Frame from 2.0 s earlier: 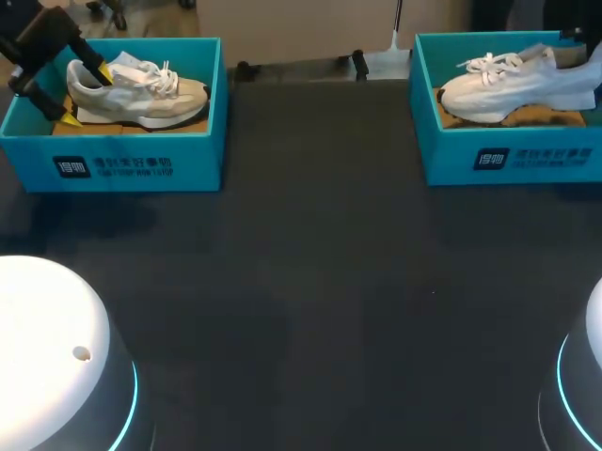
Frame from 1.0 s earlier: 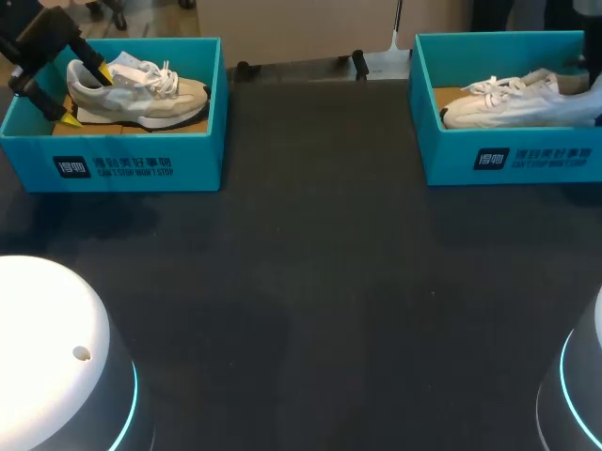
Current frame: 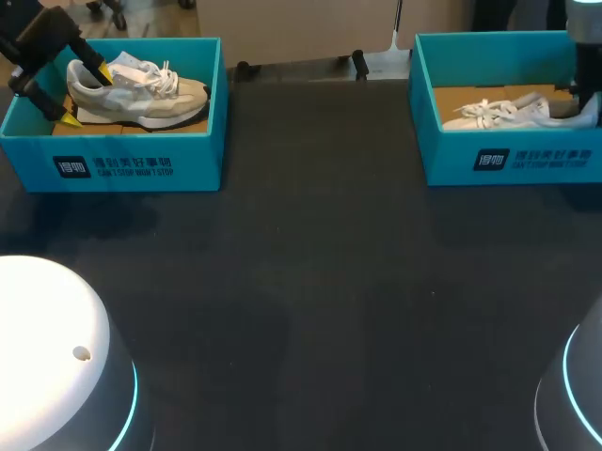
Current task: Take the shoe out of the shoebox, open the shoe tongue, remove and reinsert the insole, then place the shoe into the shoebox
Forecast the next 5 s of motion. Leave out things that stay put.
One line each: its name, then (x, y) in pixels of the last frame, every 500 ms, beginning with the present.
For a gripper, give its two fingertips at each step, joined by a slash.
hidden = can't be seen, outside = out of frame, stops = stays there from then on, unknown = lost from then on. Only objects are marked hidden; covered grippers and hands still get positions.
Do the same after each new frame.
robot's left gripper: (108, 88)/(82, 126) (108, 88)/(82, 126) (108, 88)/(82, 126) (108, 88)/(82, 126) (108, 88)/(82, 126) (107, 86)/(80, 124) (69, 52)/(29, 84) (58, 50)/(10, 62) (44, 48)/(1, 49) (60, 56)/(20, 54) (68, 52)/(27, 49)
robot's right gripper: (591, 130)/(599, 129) (586, 141)/(593, 140) (579, 134)/outside (578, 100)/outside (593, 73)/outside (598, 74)/outside stops

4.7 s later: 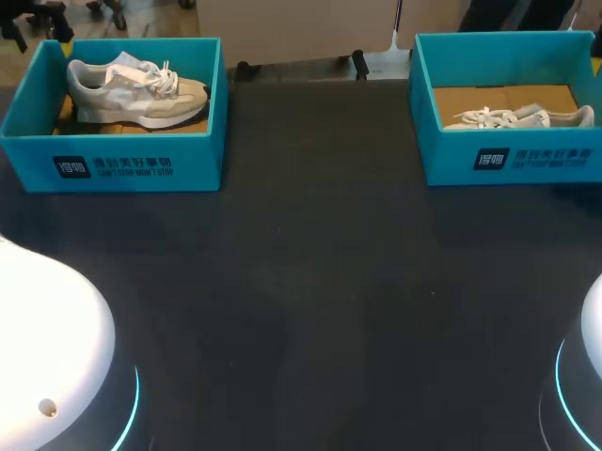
white and beige sneaker: (136, 93) (136, 93) (136, 93) (136, 93) (136, 93) (136, 93) (136, 93) (136, 93) (132, 89) (123, 68) (101, 39)
robot's left gripper: (65, 53)/(25, 51) (76, 60)/(35, 58) (85, 74)/(44, 72) (92, 78)/(53, 78) (95, 83)/(55, 83) (96, 89)/(56, 90) (96, 94)/(58, 96) (86, 97)/(64, 98) (74, 93)/(67, 93) (67, 75)/(59, 75) (37, 42)/(29, 43)

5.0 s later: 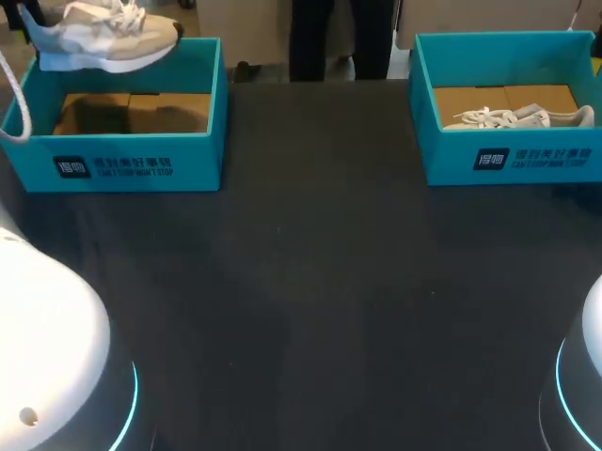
white and beige sneaker: (101, 39) (87, 23) (109, 37) (144, 75) (185, 117) (229, 165) (242, 197) (307, 267) (324, 275) (343, 309) (374, 324)
robot's left gripper: (37, 42)/(29, 43) (18, 32)/(9, 32) (31, 49)/(21, 49) (66, 91)/(55, 91) (99, 128)/(88, 128) (139, 158)/(128, 158) (149, 180)/(138, 179) (212, 238)/(202, 237) (230, 248)/(219, 247) (250, 281)/(239, 280) (283, 298)/(273, 297)

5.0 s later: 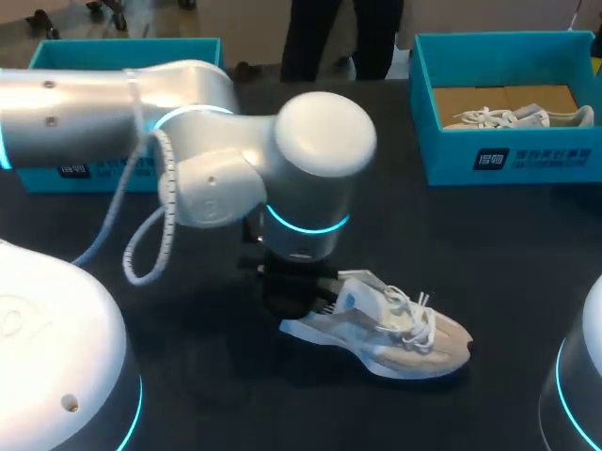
white and beige sneaker: (374, 324) (391, 327) stops
robot's left gripper: (283, 298)/(273, 297) (304, 302)/(295, 302) (316, 307)/(295, 305) (330, 274)/(277, 280) (292, 240)/(241, 261) (268, 244)/(224, 275) (237, 239)/(202, 278) (218, 255)/(192, 298) (212, 264)/(191, 309) (210, 286)/(197, 331) (229, 286)/(219, 331)

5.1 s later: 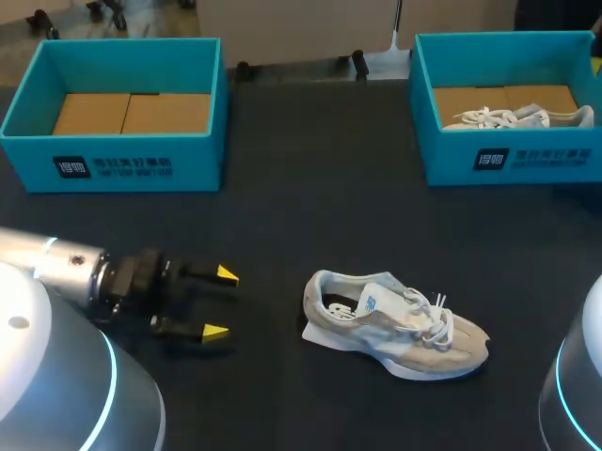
white and beige sneaker: (394, 326) (394, 326) (394, 326) (394, 326) (394, 326) (394, 326) (394, 326) (395, 326) (395, 326) (396, 326) (381, 317)
robot's left gripper: (236, 286)/(227, 330) (263, 281)/(254, 323) (269, 281)/(261, 322) (293, 274)/(283, 314) (312, 280)/(299, 319) (324, 287)/(309, 326) (333, 287)/(317, 326) (341, 292)/(325, 330) (347, 294)/(331, 333) (353, 298)/(338, 336) (342, 289)/(331, 326)

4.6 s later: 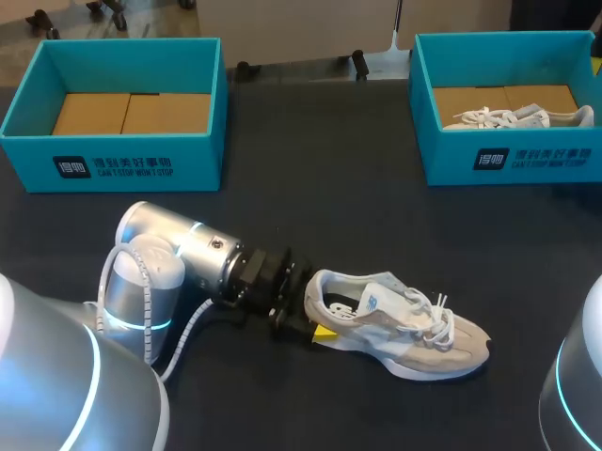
white and beige sneaker: (396, 326) (378, 315) (359, 304) (352, 300) stops
robot's left gripper: (353, 299)/(338, 335) (337, 288)/(327, 325) (311, 286)/(306, 322) (305, 285)/(302, 322) stops
robot's right gripper: (598, 75)/outside (598, 75)/outside (598, 75)/outside (598, 75)/outside (598, 75)/outside (553, 86)/outside (538, 98)/(596, 108) (464, 136)/(524, 143) (452, 148)/(512, 154) (378, 190)/(438, 197) (367, 193)/(426, 201)

